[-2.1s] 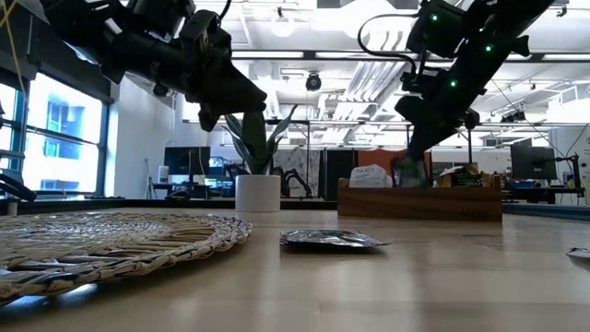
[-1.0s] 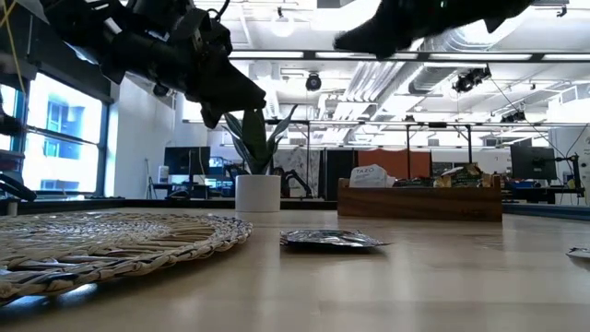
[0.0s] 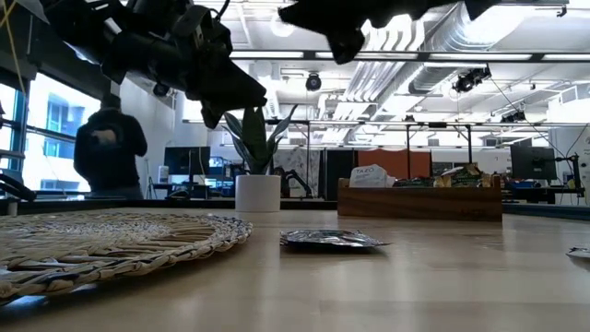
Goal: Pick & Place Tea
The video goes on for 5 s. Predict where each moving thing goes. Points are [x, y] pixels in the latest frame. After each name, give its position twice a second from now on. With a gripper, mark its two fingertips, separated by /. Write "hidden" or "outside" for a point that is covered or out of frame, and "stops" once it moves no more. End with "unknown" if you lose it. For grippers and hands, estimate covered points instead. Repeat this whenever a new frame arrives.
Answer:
shiny foil tea packet: [332, 240] [332, 240] [332, 240] [332, 240] [320, 229] [314, 225] [314, 223] [327, 215] [322, 219] [323, 219] [330, 219]
robot's left gripper: [266, 100]/[265, 90] [265, 101]/[265, 92] [263, 104]/[262, 95] [262, 105]/[262, 96] [263, 104]/[262, 95] [257, 132]/[259, 122] [278, 166]/[281, 157] [289, 156]/[292, 146] [287, 163]/[291, 154] [276, 197]/[282, 190] [297, 216]/[303, 212]
robot's right gripper: outside/[285, 11] [290, 86]/[284, 104] [353, 188]/[349, 193] [352, 195]/[337, 196] [374, 249]/[362, 241] [319, 197]/[312, 182] [314, 195]/[315, 189] [356, 223]/[349, 210] [331, 191]/[328, 178] [340, 216]/[349, 214] [354, 195]/[364, 195]

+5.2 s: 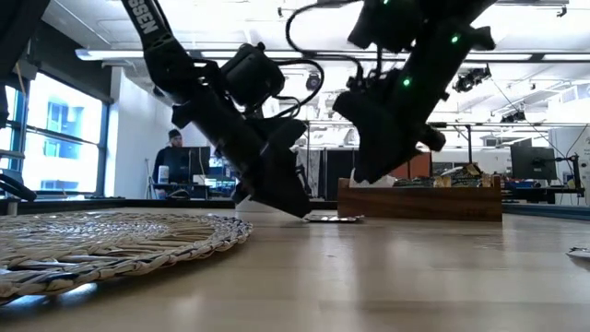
shiny foil tea packet: [333, 219] [336, 219] [345, 219] [352, 218] [361, 212] [400, 175] [415, 151] [417, 177] [413, 196] stops
robot's left gripper: [302, 213]/[308, 209] [305, 215]/[311, 211] [323, 222]/[329, 216] [322, 224]/[328, 218] [322, 225]/[328, 218] [326, 219]/[332, 212] [328, 217]/[333, 210] [329, 216]/[334, 208] [329, 215]/[335, 208] [332, 212]/[337, 204] [337, 206]/[342, 198]
robot's right gripper: [358, 181]/[369, 181] [360, 221]/[375, 223] [345, 216]/[360, 220] [368, 220]/[373, 221] [372, 213]/[372, 213] [402, 150]/[402, 150] [416, 132]/[416, 132] [408, 147]/[408, 146] [387, 136]/[390, 135] [364, 41]/[361, 53] [537, 164]/[508, 184]

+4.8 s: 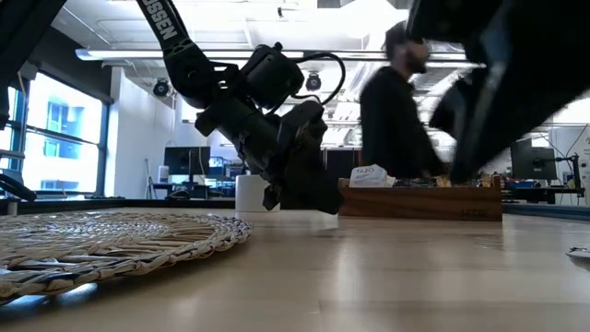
dark foil tea packet: hidden hidden hidden hidden hidden hidden hidden [486, 141] [462, 157] [438, 172] [414, 188]
robot's left gripper: [335, 208]/[340, 200] [341, 201]/[346, 193] [349, 188]/[353, 178] [385, 121]/[384, 105] [395, 116]/[395, 100] [394, 117]/[395, 101] [394, 116]/[394, 100] [369, 95]/[369, 80] [317, 84]/[318, 72] [312, 91]/[313, 80] [308, 95]/[309, 84]
robot's right gripper: [455, 156]/[440, 169] outside outside outside outside outside outside [477, 133]/[477, 133] [411, 137]/[411, 137] [404, 173]/[402, 172] [393, 155]/[388, 148]

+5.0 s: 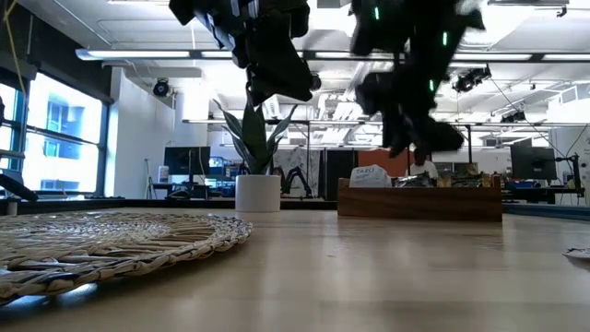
black tea packet with label: [586, 253] [586, 253] [586, 254] [585, 250] [472, 180] [393, 35] hidden hidden hidden hidden hidden
robot's left gripper: [308, 95]/[309, 84] [297, 31]/[295, 16] [298, 7]/outside [298, 12]/outside [298, 16]/[299, 1] [268, 45]/[267, 32] outside outside outside outside outside
robot's right gripper: [393, 155]/[388, 148] [461, 99]/[449, 100] outside outside [483, 182]/[479, 181] outside outside outside outside outside outside

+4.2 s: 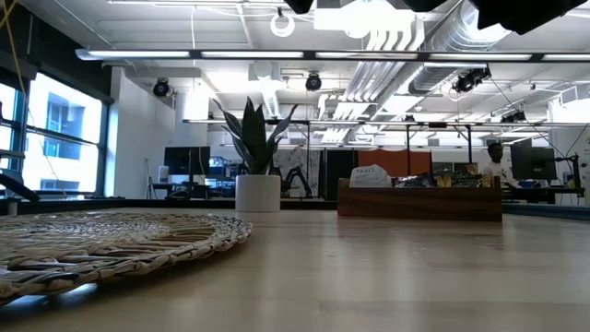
black tea packet with label: hidden hidden hidden hidden hidden hidden [353, 50] [373, 97] [375, 120] [350, 109] [334, 104]
robot's left gripper: outside outside outside outside outside [330, 28]/outside [319, 76]/[320, 48] [307, 95]/[312, 79] [308, 94]/[313, 80] [320, 98]/[329, 86] [329, 101]/[334, 92]
robot's right gripper: outside outside outside outside outside outside [339, 25]/[339, 24] [377, 75]/[377, 75] [382, 131]/[382, 131] [339, 98]/[339, 98] [335, 91]/[334, 91]

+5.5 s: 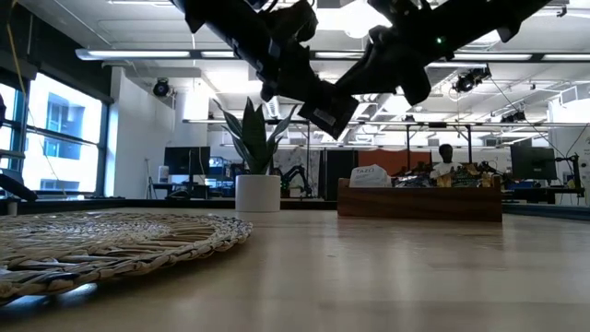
black tea packet with label: [329, 110] [324, 112] [320, 115] [320, 115] [318, 117] [309, 117] [319, 111] [325, 105] [318, 103] [307, 102] [299, 98]
robot's left gripper: [327, 102]/[328, 102] [313, 115]/[313, 115] [317, 109]/[317, 109] [316, 109]/[316, 109] [316, 111]/[316, 111] [305, 113]/[305, 113] [320, 102]/[320, 102] [325, 93]/[325, 93] [324, 91]/[324, 91] [305, 101]/[305, 101] [295, 98]/[295, 98]
robot's right gripper: [335, 92]/[334, 88] [345, 110]/[349, 111] [334, 102]/[343, 111] [328, 103]/[336, 116] [329, 105]/[336, 117] [329, 105]/[335, 116] [322, 90]/[329, 106] [321, 82]/[327, 99] [324, 90]/[325, 95] [324, 92]/[325, 95] [324, 91]/[332, 110]

